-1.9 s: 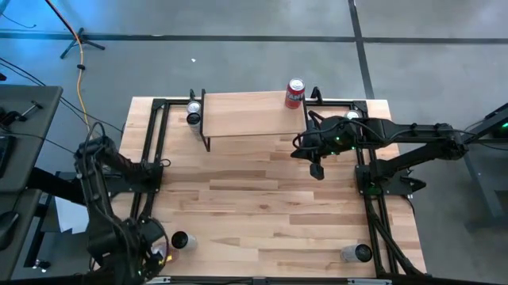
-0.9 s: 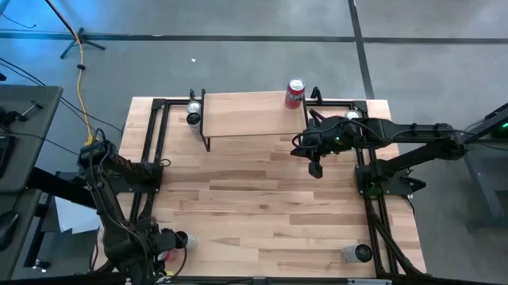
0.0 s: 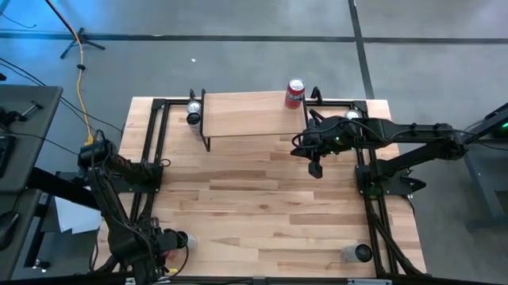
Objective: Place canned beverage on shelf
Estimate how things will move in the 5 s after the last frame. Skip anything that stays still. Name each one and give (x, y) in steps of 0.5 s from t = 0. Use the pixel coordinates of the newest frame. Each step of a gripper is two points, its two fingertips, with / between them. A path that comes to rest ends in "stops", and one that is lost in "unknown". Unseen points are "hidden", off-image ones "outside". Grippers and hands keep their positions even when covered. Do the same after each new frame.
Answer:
red soda can: (166, 252) (187, 220) (209, 189) (230, 158) (239, 149) (242, 149) (245, 150) (249, 152) (252, 153) (256, 154) (269, 158)
robot's left gripper: (160, 242)/(161, 256) (138, 245)/(135, 260) (175, 173)/(178, 183) (221, 150)/(224, 162) (234, 142)/(235, 154) (235, 144)/(235, 156) (240, 145)/(241, 157) (248, 148)/(249, 159) (248, 148)/(249, 159) (248, 148)/(249, 159) (238, 138)/(239, 156)
robot's right gripper: (291, 154)/(291, 154) (291, 154)/(291, 154) (278, 154)/(278, 154) (263, 170)/(263, 170) (267, 153)/(267, 152) (255, 156)/(258, 141) (255, 159)/(258, 136) (255, 168)/(256, 145) (251, 170)/(252, 148) (251, 165)/(252, 149) (262, 167)/(262, 151)

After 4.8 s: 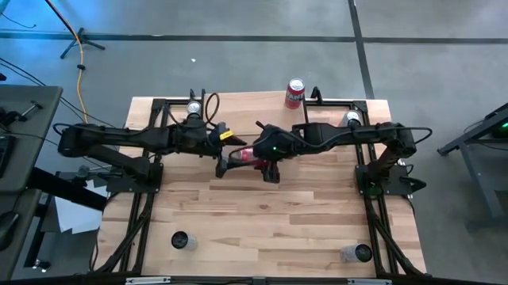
red soda can: (259, 155) (289, 162) (281, 151) (267, 134) (254, 117) stops
robot's left gripper: (246, 144)/(248, 161) (220, 124)/(223, 141) (220, 121)/(220, 134) (220, 120)/(220, 131) (220, 121)/(221, 131) (219, 109)/(227, 117) (240, 92)/(245, 96) (247, 102)/(247, 102) (248, 105)/(248, 105) (249, 107)/(249, 107) (253, 113)/(253, 113)
robot's right gripper: (254, 167)/(255, 151) (286, 173)/(286, 157) (274, 166)/(278, 153) (255, 130)/(265, 121) (243, 117)/(255, 110) (242, 119)/(255, 111) (242, 119)/(255, 112) (242, 119)/(255, 112) (243, 120)/(255, 112) (243, 120)/(256, 112) (245, 118)/(259, 110)

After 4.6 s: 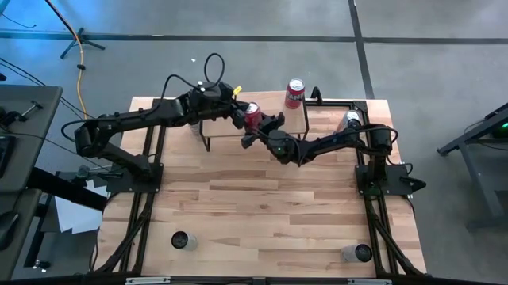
red soda can: (253, 117) (254, 116) (254, 116) (254, 116) (254, 116) (254, 116) (254, 116) (255, 116) (225, 157) (195, 197) (171, 229)
robot's left gripper: (250, 108)/(250, 108) (253, 114)/(253, 114) (252, 111)/(252, 111) (235, 103)/(235, 103) (216, 100)/(216, 100) (216, 101)/(216, 101) (216, 101)/(216, 101) (216, 101)/(216, 101) (216, 102)/(216, 102) (210, 127)/(210, 127) (199, 154)/(199, 154)
robot's right gripper: (243, 120)/(256, 112) (246, 118)/(259, 110) (244, 118)/(257, 111) (244, 118)/(257, 111) (244, 118)/(257, 111) (244, 118)/(257, 111) (244, 120)/(258, 111) (243, 120)/(260, 110) (234, 146)/(244, 125) (242, 149)/(249, 128) (242, 147)/(250, 127)

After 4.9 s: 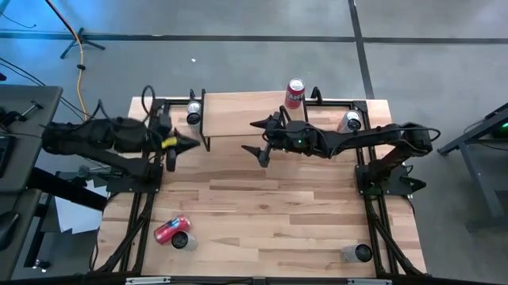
robot's left gripper: (200, 144)/(200, 144) (179, 193)/(179, 193) (162, 213)/(162, 213) (158, 214)/(158, 214) (156, 229)/(156, 229) (155, 224)/(160, 233) (153, 224)/(161, 240) (157, 225)/(162, 245) (157, 222)/(164, 239) (157, 220)/(164, 237) (159, 221)/(164, 232)
robot's right gripper: (242, 146)/(249, 126) (243, 157)/(246, 136) (245, 169)/(242, 149) (244, 166)/(248, 146) (246, 167)/(251, 147) (247, 163)/(252, 144) stops

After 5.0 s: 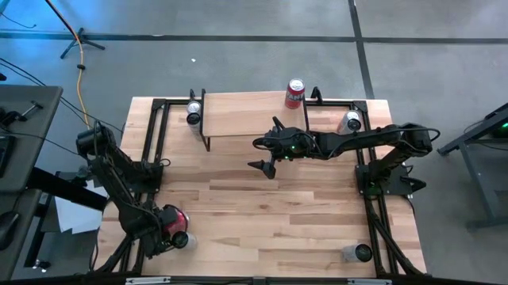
red soda can: (171, 225) (166, 200) (184, 176) (217, 152) (234, 151) (246, 149) (248, 149) (248, 150) (254, 147) (287, 123) (293, 112)
robot's left gripper: (159, 221)/(164, 232) (146, 205)/(150, 217) (175, 169)/(179, 178) (218, 150)/(221, 163) (238, 142)/(240, 156) (244, 148)/(247, 161) (245, 147)/(247, 161) (245, 147)/(247, 160) (243, 144)/(246, 162) (221, 129)/(228, 150) (216, 126)/(225, 143)
robot's right gripper: (248, 163)/(253, 144) (248, 163)/(253, 144) (248, 173)/(243, 155) (254, 166)/(244, 144) (265, 145)/(260, 123) (262, 147)/(258, 124) (255, 156)/(253, 133) (248, 158)/(247, 140) (248, 157)/(248, 142) (281, 129)/(285, 113) (284, 112)/(295, 103)

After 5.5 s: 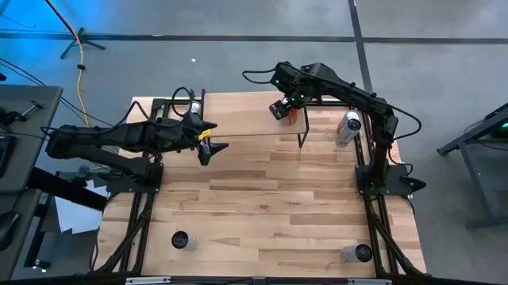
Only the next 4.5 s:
red soda can: (291, 112) (287, 110) (280, 111) stops
robot's right gripper: (281, 111)/(294, 104) (278, 110)/(293, 103) (275, 116)/(285, 103) (273, 113)/(286, 105) (272, 113)/(285, 105) (272, 113)/(284, 104) (272, 114)/(284, 104) (272, 111)/(284, 97) (277, 99)/(287, 80) (292, 114)/(282, 94)

